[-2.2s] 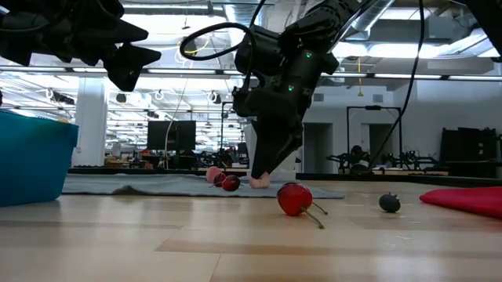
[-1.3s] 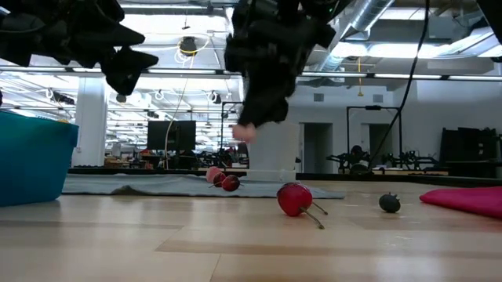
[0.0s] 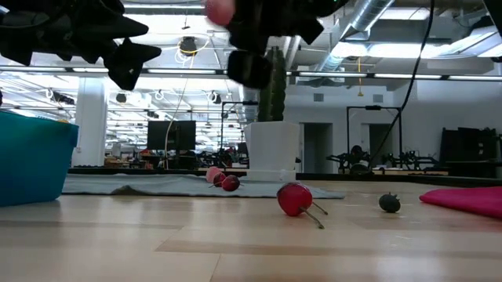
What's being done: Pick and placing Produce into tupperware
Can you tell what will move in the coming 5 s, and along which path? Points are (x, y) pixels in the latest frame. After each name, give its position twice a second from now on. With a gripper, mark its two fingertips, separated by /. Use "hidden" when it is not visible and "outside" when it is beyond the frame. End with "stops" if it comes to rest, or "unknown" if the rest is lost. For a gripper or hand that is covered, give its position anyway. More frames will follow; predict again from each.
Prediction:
pale pink fruit: (220, 9) (144, 20) (69, 31) hidden hidden hidden hidden hidden hidden hidden hidden
robot's left gripper: (161, 50)/(149, 32) (147, 22)/(129, 2) outside outside outside outside outside (97, 5)/outside (125, 36)/(115, 14) (162, 71)/(161, 54) (206, 85)/(208, 75)
robot's right gripper: outside/(216, 23) (159, 3)/(163, 22) (84, 4)/(96, 27) outside/(5, 65) outside/(3, 69) outside/(88, 33) outside outside outside outside/(385, 1) (444, 24)/(389, 58)

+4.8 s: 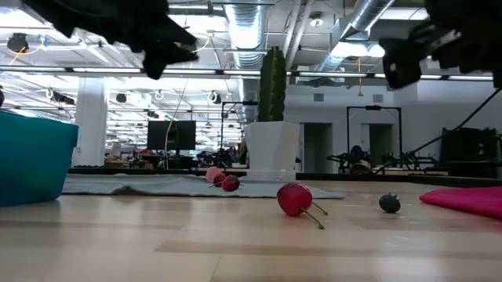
round pink fruit: (213, 175) (213, 175) (213, 175) (213, 175) (213, 175) (214, 175) (216, 173) (210, 154) (218, 107) (191, 49) (125, 57)
robot's left gripper: (199, 59)/(198, 45) (216, 120)/(222, 114) (221, 146)/(228, 144) (212, 156)/(219, 154) (208, 168)/(214, 166) (209, 179)/(215, 178) (212, 175)/(215, 174) (209, 153)/(209, 153) (224, 108)/(219, 113) (207, 34)/(201, 45) (126, 43)/(122, 48)
robot's right gripper: (427, 8)/(378, 43) (434, 34)/(384, 65) (458, 46)/(400, 82) (465, 37)/(405, 76) (466, 35)/(405, 75) (466, 36)/(406, 76) (466, 38)/(406, 78) (465, 37)/(406, 79) (453, 42)/(400, 81) (447, 44)/(397, 82) (447, 42)/(397, 81)

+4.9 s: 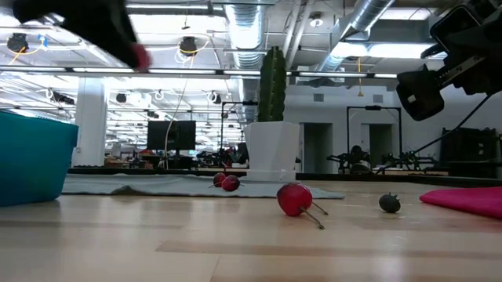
round pink fruit: (137, 59) (93, 50) (48, 42) (3, 34) hidden hidden hidden hidden hidden hidden hidden
robot's left gripper: (137, 54)/(134, 62) outside (86, 26)/(83, 17) (4, 47)/outside outside (51, 62)/(32, 24) (68, 33)/outside outside (119, 13)/outside (142, 26)/(126, 10) (149, 33)/(138, 14)
robot's right gripper: (447, 44)/(397, 82) (447, 35)/(397, 76) (440, 28)/(392, 70) (441, 29)/(393, 71) (443, 28)/(394, 71) (437, 31)/(392, 73) (439, 28)/(392, 71) (424, 34)/(384, 74) (418, 2)/(374, 44) (341, 13)/(324, 65) (264, 92)/(276, 128)

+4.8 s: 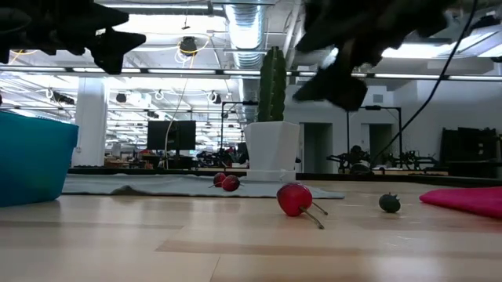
robot's left gripper: (146, 37)/(131, 20) (150, 33)/(139, 12) (150, 37)/(139, 16) (151, 41)/(142, 20) (152, 44)/(145, 24) stops
robot's right gripper: (296, 53)/(295, 101) (224, 112)/(244, 143) (203, 130)/(224, 157) (237, 159)/(256, 166) (229, 152)/(250, 158) (229, 157)/(251, 166) (225, 154)/(248, 165) (217, 167)/(240, 177) (215, 163)/(237, 173) (214, 162)/(235, 172) (216, 187)/(240, 193)

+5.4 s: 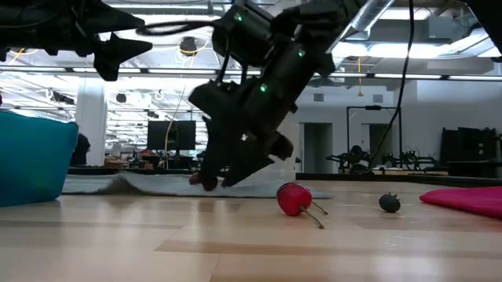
red cherry: (209, 183) (227, 183) (247, 127) (268, 72) (304, 50) (173, 33) (42, 17) hidden hidden hidden hidden
robot's left gripper: (152, 45)/(145, 25) (152, 49)/(145, 29) (152, 49)/(145, 30) (151, 53)/(145, 34) (152, 53)/(146, 33) (152, 54)/(146, 34) (151, 55)/(146, 35) (151, 61)/(145, 42) (151, 60)/(146, 42) (150, 61)/(143, 42) (162, 64)/(157, 45)
robot's right gripper: (200, 182)/(225, 188) (224, 189)/(232, 189) (229, 171)/(237, 173) (263, 84)/(269, 90) (297, 44)/(307, 59) outside (44, 12)/(59, 38) outside outside/(57, 20) outside outside

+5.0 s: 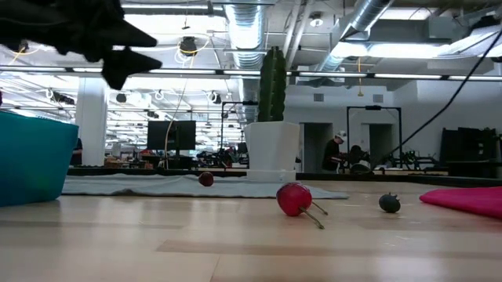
robot's left gripper: (162, 64)/(157, 45) (210, 105)/(208, 88) (202, 159)/(210, 151) (200, 163)/(208, 159) (198, 164)/(208, 158) (198, 183)/(209, 177) (201, 177)/(211, 171) (204, 171)/(219, 167) (199, 177)/(216, 173) (202, 186)/(218, 183) (203, 186)/(221, 182)
robot's right gripper: outside outside/(402, 4) (456, 12)/(413, 51) (456, 12)/(413, 51) (456, 12)/(413, 51) (455, 9)/(413, 49) (459, 9)/(415, 49) (458, 10)/(415, 50) (458, 10)/(415, 50) (459, 15)/(416, 55) (459, 16)/(416, 57)

